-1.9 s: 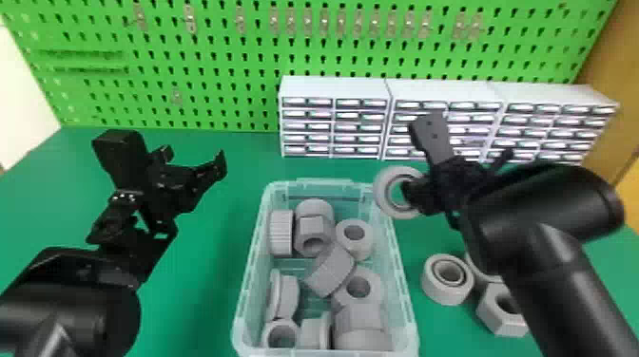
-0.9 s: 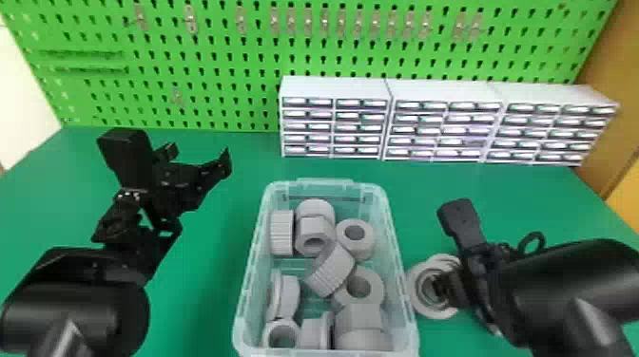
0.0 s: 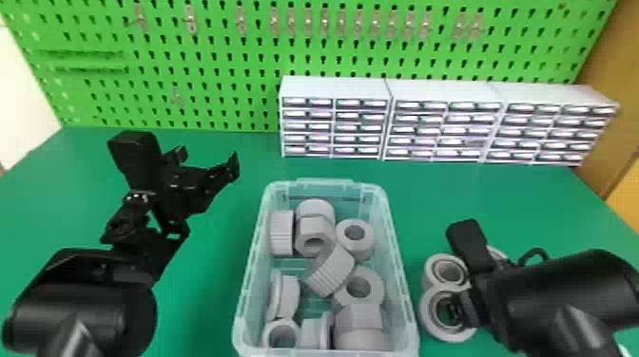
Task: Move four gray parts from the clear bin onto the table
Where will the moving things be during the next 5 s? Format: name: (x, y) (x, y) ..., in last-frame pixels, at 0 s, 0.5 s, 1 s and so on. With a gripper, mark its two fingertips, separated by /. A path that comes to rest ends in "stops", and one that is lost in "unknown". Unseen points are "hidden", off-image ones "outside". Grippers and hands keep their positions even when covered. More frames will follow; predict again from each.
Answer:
robot's left gripper: (192, 149)/(239, 153) (192, 148)/(238, 153) (192, 149)/(238, 154) (191, 150)/(237, 155) (191, 149)/(237, 154) (182, 141)/(229, 145) (191, 123)/(240, 131) (188, 111)/(239, 123) (192, 111)/(243, 123) (182, 111)/(234, 123) (161, 105)/(215, 116)
robot's right gripper: (455, 307)/(467, 303) (455, 306)/(467, 302) (446, 310)/(483, 297) (446, 297)/(483, 282) (449, 245)/(487, 230) (464, 176)/(507, 164) (451, 136)/(491, 131) (457, 134)/(497, 134) (477, 143)/(519, 145) (463, 138)/(504, 138) (475, 123)/(518, 124)

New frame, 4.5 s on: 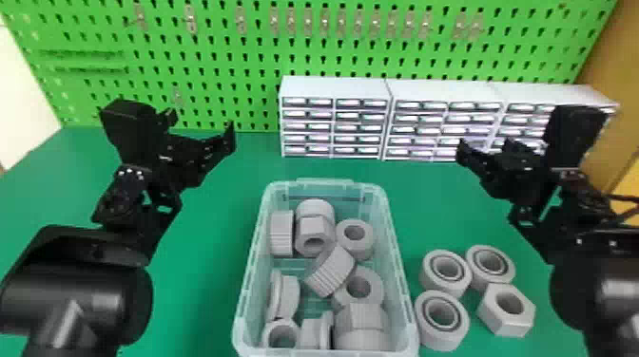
robot's left gripper: (182, 111)/(234, 123) (161, 105)/(215, 116) (149, 98)/(205, 108) (149, 110)/(204, 118) (154, 111)/(208, 119) (156, 105)/(210, 111) (159, 103)/(213, 110) (163, 103)/(217, 111) (167, 104)/(221, 112) (170, 105)/(224, 113) (173, 102)/(227, 112)
robot's right gripper: (463, 138)/(504, 138) (475, 123)/(518, 124) (499, 119)/(543, 122) (489, 129)/(533, 130) (478, 131)/(522, 131) (467, 122)/(510, 122) (462, 117)/(504, 116) (462, 113)/(504, 112) (460, 110)/(503, 109) (461, 115)/(503, 114) (466, 123)/(508, 122)

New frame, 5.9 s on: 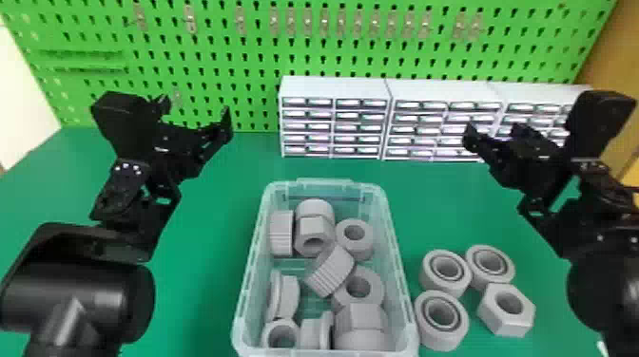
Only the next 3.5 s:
robot's right gripper: (470, 122)/(512, 122) (469, 124)/(511, 123) (468, 127)/(510, 126) (463, 126)/(505, 125) (455, 119)/(497, 117) (449, 118)/(490, 115) stops

